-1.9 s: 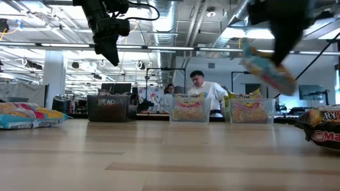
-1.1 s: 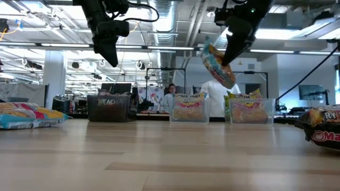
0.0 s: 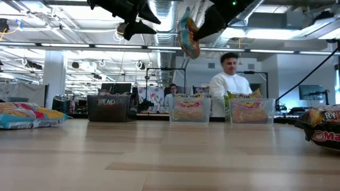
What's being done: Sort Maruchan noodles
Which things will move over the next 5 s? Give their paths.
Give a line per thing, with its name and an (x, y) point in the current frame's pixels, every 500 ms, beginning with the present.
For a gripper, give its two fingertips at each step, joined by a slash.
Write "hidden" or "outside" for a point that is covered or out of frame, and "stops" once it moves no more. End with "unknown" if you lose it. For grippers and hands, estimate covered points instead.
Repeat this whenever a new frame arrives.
blue and yellow noodle packet: (189, 34) (186, 35) (182, 38) (178, 42) (175, 46) (174, 48) (173, 49) (186, 57) (189, 76) (189, 89) (189, 99)
robot's left gripper: (156, 32)/(160, 23) (167, 30)/(170, 23) (171, 38)/(175, 32) (172, 38)/(176, 31) (171, 38)/(175, 33) (172, 38)/(172, 37) (168, 42)/(169, 41) (181, 49)/(181, 49) (185, 70)/(186, 70) (186, 87)/(186, 87) (183, 90)/(184, 90)
robot's right gripper: (193, 38)/(193, 38) (189, 29)/(189, 29) (187, 45)/(187, 45) (182, 46)/(182, 46) (177, 40)/(177, 40) (176, 39)/(178, 40) (187, 12)/(193, 16) outside stops

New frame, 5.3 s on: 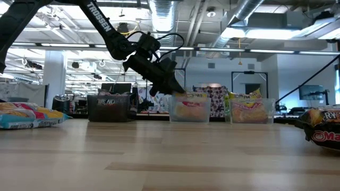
black fire noodle packet: (325, 127) (325, 127) (325, 127) (325, 127) (325, 127) (325, 127) (325, 127) (325, 127) (325, 127) (326, 125) (331, 114)
robot's left gripper: (181, 94)/(183, 91) (179, 90)/(183, 86) (168, 77)/(171, 73) (147, 58)/(149, 53) (125, 21)/(125, 13) (102, 6)/outside (102, 19)/(102, 11) (98, 29)/(97, 18) stops
robot's right gripper: outside outside outside outside outside/(212, 0) outside/(239, 15) (272, 7)/(276, 27) outside outside outside outside

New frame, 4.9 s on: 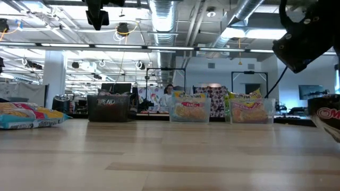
black fire noodle packet: (330, 116) (333, 106) (272, 79) (211, 51) (173, 31) (167, 32) (168, 36) (168, 37) (167, 39) (155, 49) (137, 56)
robot's left gripper: (99, 29)/(97, 19) (99, 29)/(97, 19) (98, 29)/(97, 19) (113, 29)/(118, 19) (133, 24)/(139, 13) (138, 20)/(145, 9) (148, 21)/(155, 10) (155, 32)/(163, 21) (152, 32)/(155, 25) (150, 33)/(152, 30) (131, 46)/(132, 45)
robot's right gripper: outside outside (293, 81)/(293, 81) (211, 53)/(211, 53) (182, 35)/(182, 35) (175, 35)/(175, 35) (176, 40)/(176, 40) (176, 40)/(176, 39) (175, 39)/(175, 39) (175, 39)/(175, 38) (183, 36)/(183, 34)

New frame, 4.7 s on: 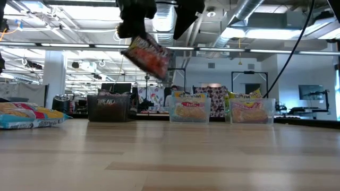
black fire noodle packet: (148, 56) (130, 57) (124, 39) (121, 54) (117, 68) (113, 80) (112, 89) stops
robot's left gripper: (144, 40)/(145, 38) (125, 45)/(125, 43) (116, 27)/(116, 25) (114, 37)/(115, 36) (106, 62)/(107, 61) (106, 68)/(106, 67) (106, 78)/(107, 77) (104, 79)/(104, 79) (105, 77)/(106, 77) (110, 66)/(112, 65) (105, 71)/(106, 67)
robot's right gripper: (175, 39)/(175, 38) (189, 34)/(189, 33) (197, 34)/(197, 33) stops

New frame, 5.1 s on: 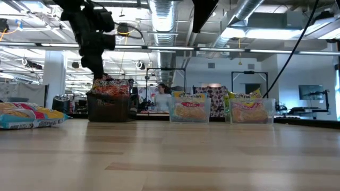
robot's left gripper: (102, 77)/(103, 73) (102, 95)/(104, 92) (101, 98)/(102, 95) (112, 90)/(113, 87) (109, 94)/(111, 91) (109, 94)/(111, 91) (114, 77)/(116, 73) (100, 53)/(101, 47) (84, 43)/(86, 35) (78, 38)/(78, 25) (91, 29)/(88, 12)
robot's right gripper: (195, 33)/(196, 33) (195, 33)/(196, 33) (195, 34)/(196, 33) (195, 34)/(196, 33) (195, 34)/(196, 33) (195, 34)/(196, 33) (195, 34)/(196, 33) (198, 34)/(198, 35) (199, 33)/(200, 34) (201, 26)/(202, 29) (202, 23)/(203, 26)

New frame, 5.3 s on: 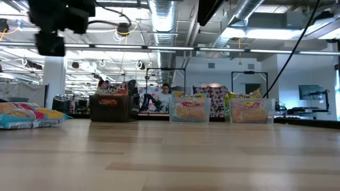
blue and yellow noodle packet: (29, 116) (29, 116) (29, 116) (29, 116) (30, 115) (35, 113) (51, 111) (75, 102) (94, 92) (101, 96) (97, 114)
robot's left gripper: (53, 48)/(51, 31) (33, 57)/(28, 44) (19, 77)/(13, 67) (17, 99)/(13, 92) (21, 115)/(20, 112) (28, 115)/(27, 114) (53, 105)/(53, 105) (71, 95)/(71, 95) (96, 76)/(96, 76) (104, 69)/(104, 69) (117, 59)/(117, 59)
robot's right gripper: (201, 23)/(203, 26) (201, 23)/(203, 26) (201, 24)/(203, 26) (201, 24)/(203, 26) (201, 23)/(203, 26) (198, 23)/(201, 26) (197, 27)/(199, 30) (193, 26)/(195, 31) outside/(180, 10) outside/(180, 10) (173, 14)/(174, 27)

